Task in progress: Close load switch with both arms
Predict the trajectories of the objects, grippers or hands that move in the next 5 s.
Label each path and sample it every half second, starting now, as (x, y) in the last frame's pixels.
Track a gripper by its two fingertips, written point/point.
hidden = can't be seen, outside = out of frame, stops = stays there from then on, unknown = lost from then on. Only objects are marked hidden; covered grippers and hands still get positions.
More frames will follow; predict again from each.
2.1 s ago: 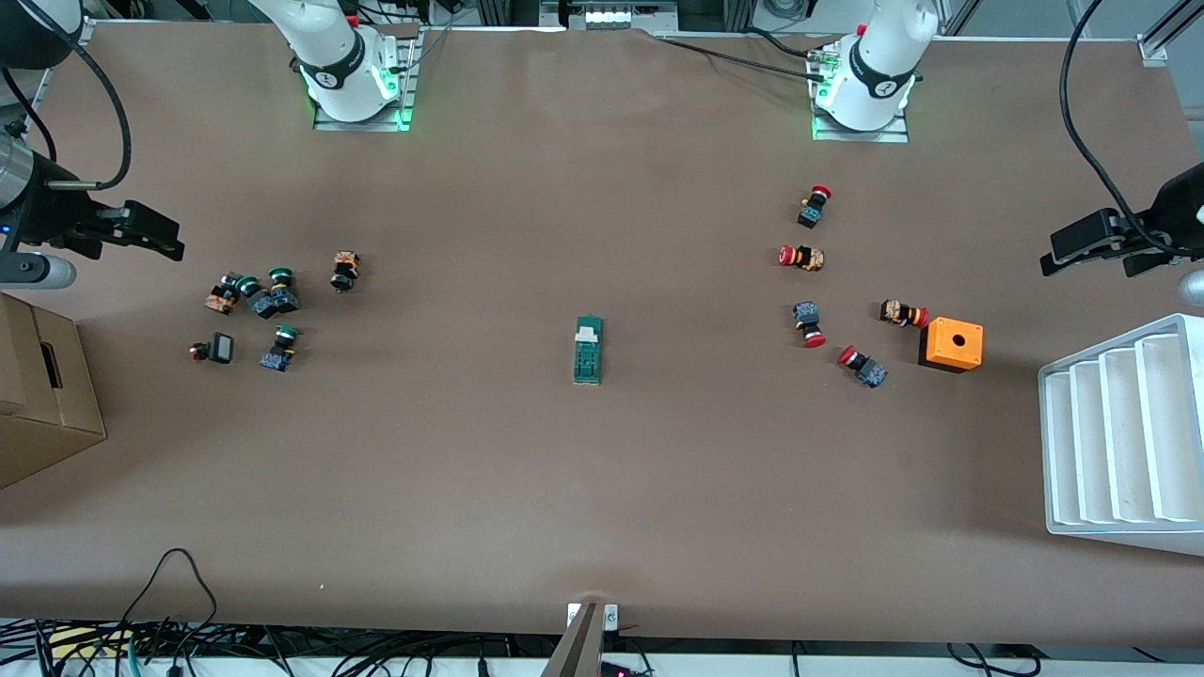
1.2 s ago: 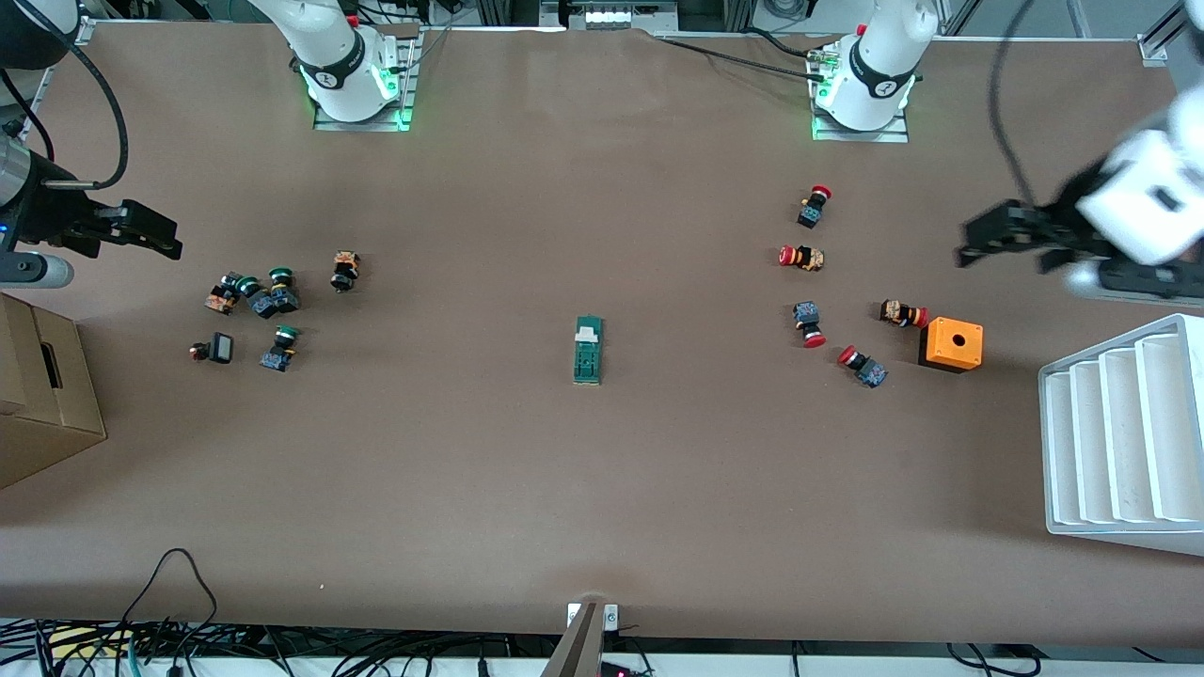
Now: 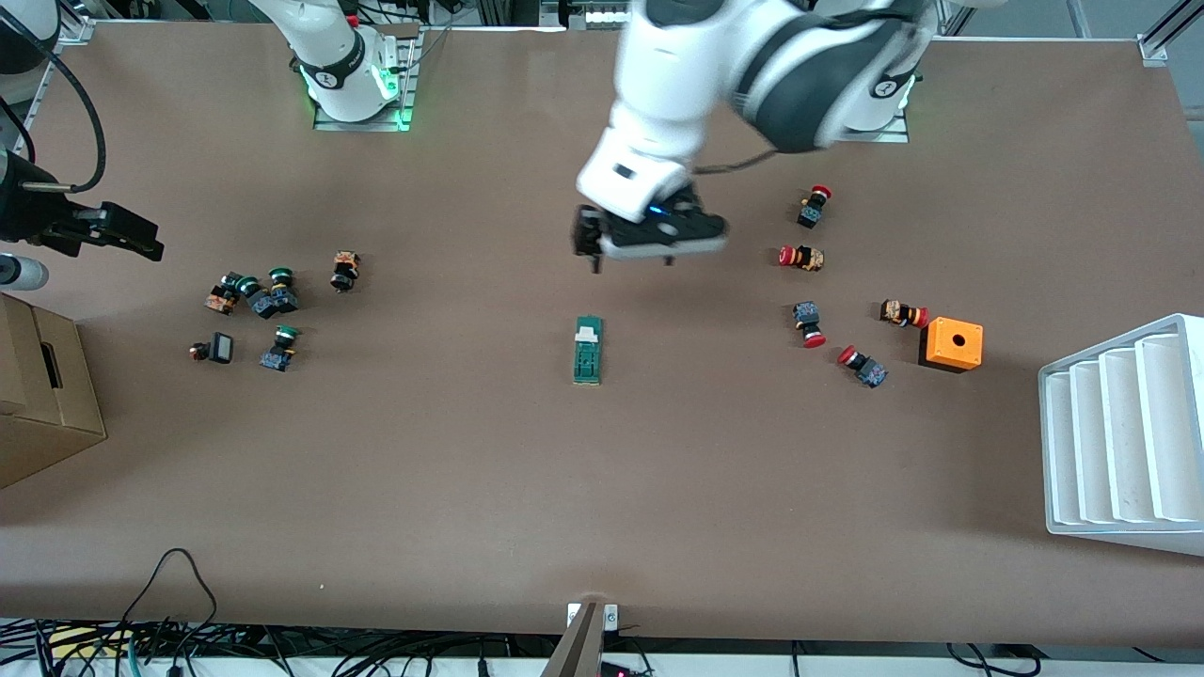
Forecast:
robot's left gripper: (594, 268)/(660, 261) (540, 280)/(598, 273) (545, 304)/(596, 301) (553, 321)/(602, 321) (558, 328)/(606, 330) (564, 334)/(612, 336) (571, 338)/(603, 340) stops
robot's right gripper: (82, 250)/(157, 254) (86, 251)/(161, 255) (100, 257)/(174, 260) (145, 291)/(215, 292) (210, 323)/(273, 332) (301, 342)/(354, 367) (422, 347)/(460, 388) (537, 351)/(559, 395) (571, 337)/(582, 365) (578, 331)/(585, 352) (580, 317)/(587, 338)

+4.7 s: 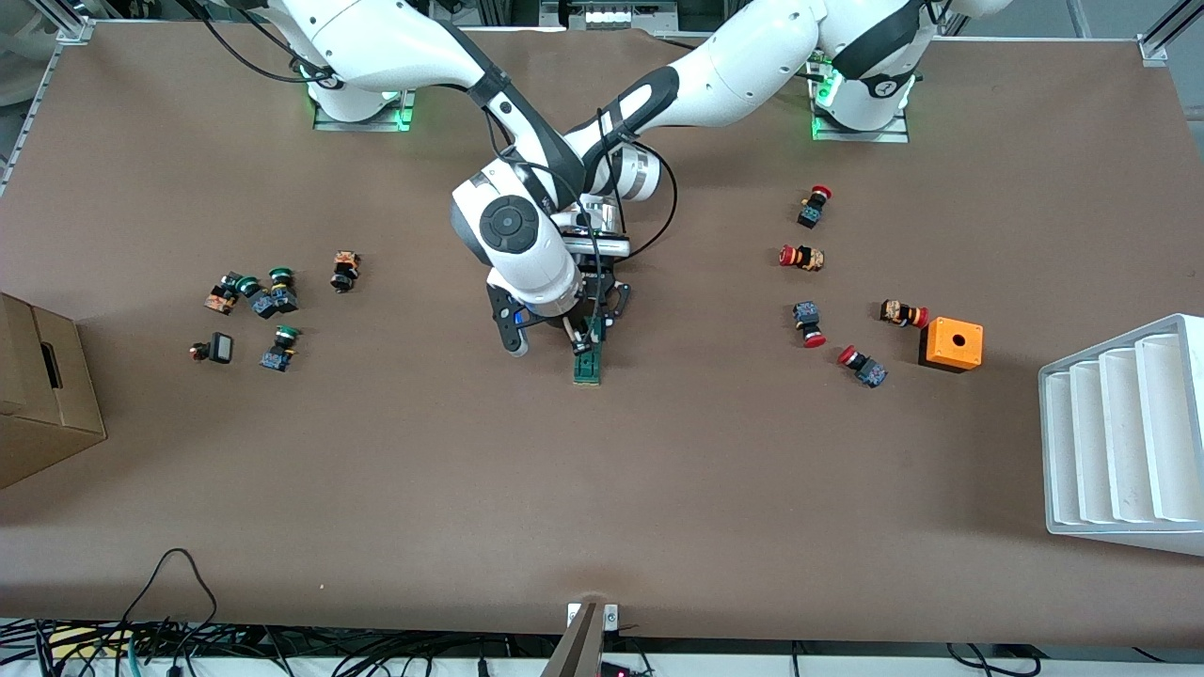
white load switch lever: (587, 335) (587, 335) (587, 335) (587, 335) (587, 335) (587, 339) (587, 342) (587, 346) (587, 349) (587, 354) (587, 366)
robot's right gripper: (580, 325)/(587, 346) (579, 317)/(587, 337) (583, 317)/(590, 337) (587, 321)/(594, 338) (588, 325)/(593, 337) (588, 327)/(592, 337) (576, 343)/(579, 353) (575, 345)/(579, 355) (584, 342)/(587, 351) (584, 348)/(587, 357) (584, 362)/(588, 374)

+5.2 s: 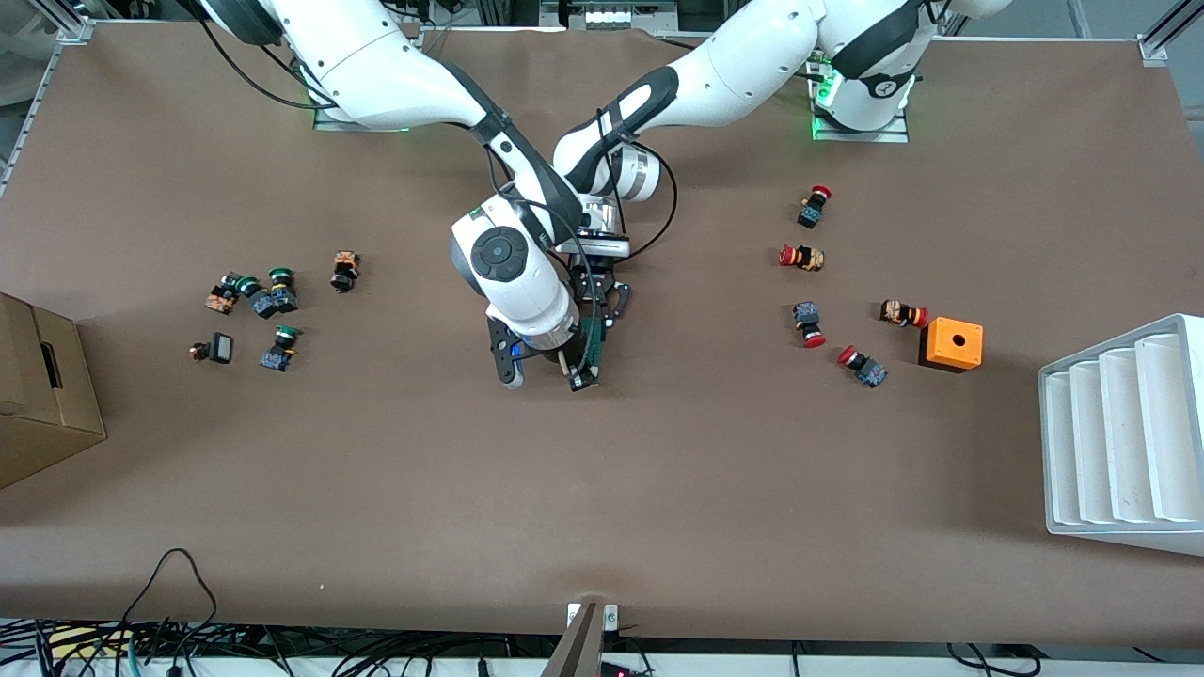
robot's left gripper: (576, 341)/(600, 342) (576, 341)/(600, 342) (576, 341)/(600, 342) (576, 341)/(600, 342) (571, 343)/(609, 345) (550, 328)/(599, 328) (528, 282)/(582, 278) (519, 253)/(577, 247) (551, 255)/(615, 251) (678, 281)/(750, 289) (849, 292)/(925, 314)
robot's right gripper: (585, 368)/(588, 380) (585, 370)/(588, 382) (585, 373)/(588, 384) (582, 373)/(586, 388) (503, 360)/(521, 407) (358, 316)/(400, 356) (211, 265)/(270, 283) (131, 246)/(198, 242) (114, 247)/(183, 238) (109, 256)/(180, 242) (118, 261)/(189, 245)

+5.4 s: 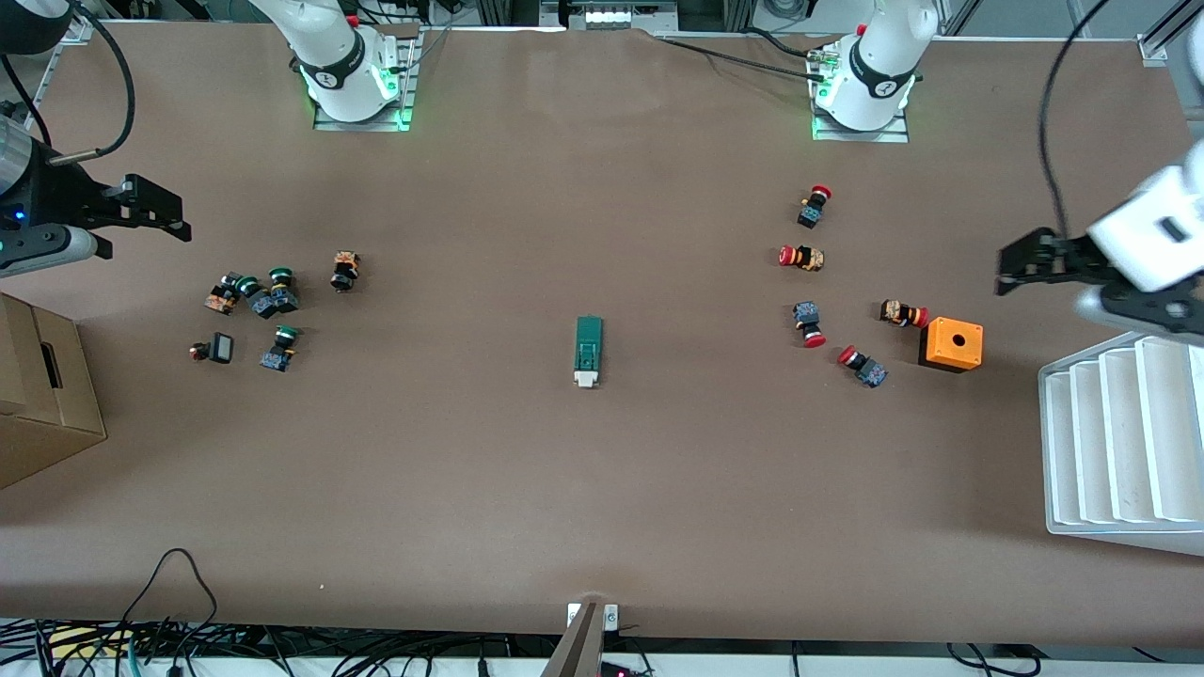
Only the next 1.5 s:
robot's left gripper: (999, 289)/(1081, 308) (1062, 266)/(1142, 271) (1068, 251)/(1149, 249) unknown

